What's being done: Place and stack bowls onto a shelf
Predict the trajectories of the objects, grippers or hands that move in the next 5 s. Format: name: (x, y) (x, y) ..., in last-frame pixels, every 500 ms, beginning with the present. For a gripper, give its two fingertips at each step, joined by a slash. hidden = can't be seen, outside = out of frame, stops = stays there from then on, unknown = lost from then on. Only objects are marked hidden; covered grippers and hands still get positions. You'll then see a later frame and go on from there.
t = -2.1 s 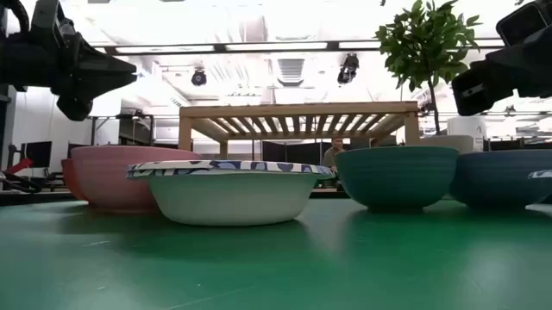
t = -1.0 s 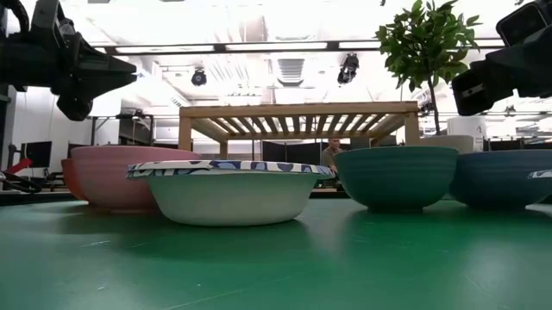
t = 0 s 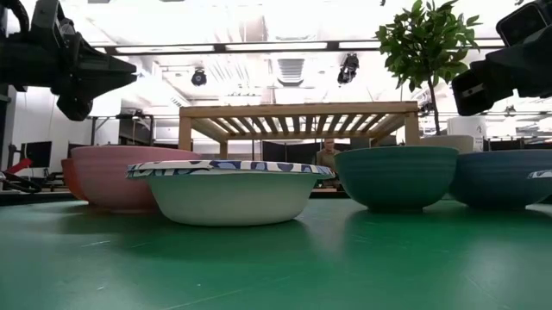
robot's left gripper: (135, 77)/(134, 71) (135, 77)/(134, 71) (135, 77)/(134, 71) (135, 77)/(134, 71) (135, 77)/(134, 71) (135, 77)/(134, 71) (134, 55)/(133, 47) (131, 38)/(128, 28) (142, 0)/outside (182, 6)/outside (197, 10)/outside
robot's right gripper: (485, 86)/(474, 91) (485, 86)/(475, 91) (485, 86)/(474, 91) (485, 86)/(474, 91) (461, 102)/(455, 107) (463, 79)/(456, 85) (432, 48)/(428, 53) (428, 13)/(424, 19) (409, 26)/(406, 31) (407, 33)/(404, 38) (409, 45)/(406, 50)

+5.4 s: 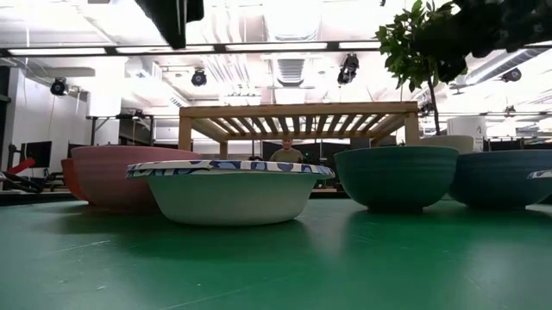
pink bowl: (136, 178) (136, 178) (137, 175) (142, 165) (182, 86) (237, 40) (249, 72) (248, 91) (254, 93) stops
robot's left gripper: (173, 51)/(168, 42) (148, 81)/(131, 74) (129, 152)/(113, 157) (117, 171)/(117, 171) (140, 62)/(140, 62) (243, 13)/(243, 13) (250, 82)/(250, 82) (244, 94)/(244, 94) (248, 93)/(247, 92) (240, 56)/(240, 54) outside
robot's right gripper: (406, 57)/(403, 61) (405, 64)/(402, 68) (405, 63)/(402, 68) (405, 63)/(402, 68) (405, 63)/(402, 68) (405, 63)/(402, 67) (405, 63)/(402, 67) (405, 63)/(402, 67) (405, 63)/(402, 67) (404, 60)/(401, 64) (394, 46)/(392, 52)

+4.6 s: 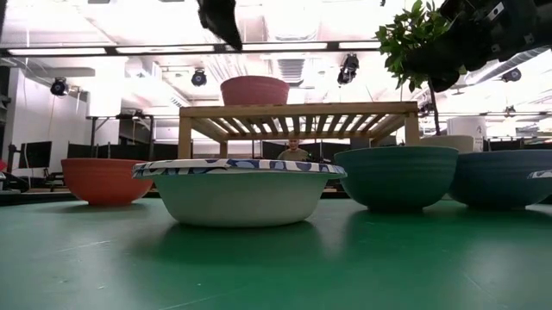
blue-patterned paper bowl: (240, 191) (240, 191) (240, 191) (240, 191) (240, 191) (240, 191) (242, 177) (254, 104) (267, 32) (320, 27) (347, 80)
blue-patterned paper bowl: (240, 194) (240, 194) (240, 194) (240, 194) (240, 194) (240, 194) (242, 179) (254, 107) (267, 35) (320, 29) (347, 82)
robot's left gripper: (240, 46)/(240, 43) outside outside (172, 7)/outside (147, 52)/(133, 45) (138, 36)/(125, 27) (138, 30)/(125, 20) (142, 23)/(130, 13) outside outside outside
robot's right gripper: (404, 60)/(401, 64) (391, 45)/(389, 52) (339, 20)/(338, 28) (289, 67)/(291, 72) (260, 114)/(262, 116) (262, 143)/(271, 145) (265, 191)/(276, 186) (267, 193)/(268, 192) (279, 61)/(280, 61) (362, 54)/(363, 54) (374, 91)/(375, 91)

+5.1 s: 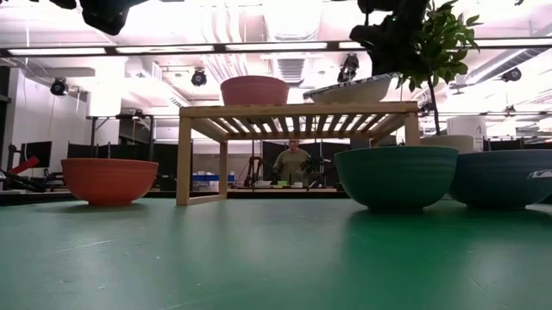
blue-patterned paper bowl: (352, 90) (317, 42) (245, 87) (211, 173) (217, 183) (221, 188) (220, 188) (221, 180) (235, 169) (252, 159) (276, 167)
blue-patterned paper bowl: (352, 92) (317, 44) (245, 90) (211, 177) (217, 186) (221, 191) (220, 192) (221, 182) (235, 172) (252, 162) (276, 171)
robot's left gripper: outside outside outside outside outside outside outside outside outside (153, 7)/outside (172, 39)/(153, 32)
robot's right gripper: (373, 91)/(373, 91) (328, 45)/(328, 46) (263, 127)/(263, 127) (252, 151)/(259, 154) (236, 78)/(244, 89) (176, 112)/(189, 121) (167, 177)/(180, 177) (180, 163)/(182, 163) (213, 32)/(213, 33) (245, 128)/(245, 128) (265, 141)/(265, 142)

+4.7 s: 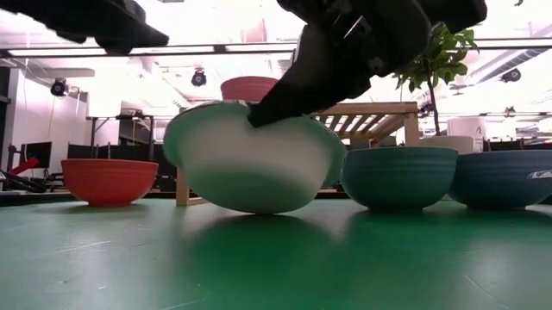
blue-patterned paper bowl: (254, 156) (283, 174) (281, 185) (279, 191) (274, 183) (255, 144) (244, 93) (310, 30) (344, 34) (349, 74) (340, 97)
blue-patterned paper bowl: (254, 158) (283, 177) (281, 187) (279, 194) (273, 194) (249, 194) (229, 195) stops
robot's left gripper: (163, 40)/(149, 34) (176, 33)/(157, 25) (168, 41)/(154, 35) (144, 31)/(131, 22) (142, 28)/(130, 17) (143, 26)/(130, 15) (144, 21)/(131, 10) (146, 14)/(134, 2) outside stops
robot's right gripper: (243, 119)/(243, 119) (284, 153)/(284, 154) (210, 88)/(222, 100) (195, 169)/(212, 167) (198, 171)/(208, 170) (197, 143)/(198, 143) (208, 36)/(208, 36) outside outside (331, 64)/(331, 64) (317, 79)/(319, 78)

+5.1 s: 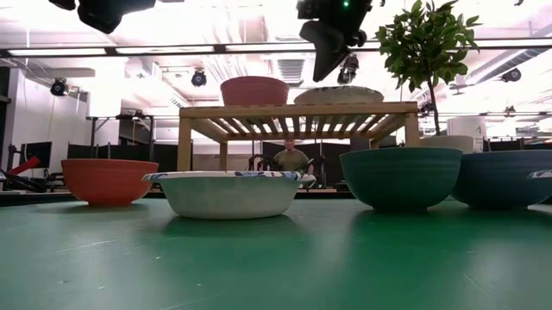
orange bowl: (110, 182) (110, 182) (110, 182) (110, 182) (110, 182) (99, 179) (144, 81) (216, 18) (252, 31) (258, 59) (258, 65)
robot's left gripper: (150, 0)/outside (152, 3)/outside (150, 72)/(153, 61) (106, 144)/(108, 145) (107, 165)/(108, 168) (108, 174)/(108, 174) (133, 73)/(133, 73) outside (248, 25)/(248, 25) (257, 49)/(257, 49) (257, 57)/(257, 57)
robot's right gripper: (316, 81)/(319, 80) (319, 40)/(324, 42) outside outside outside outside outside/(415, 2) outside/(416, 1) outside stops

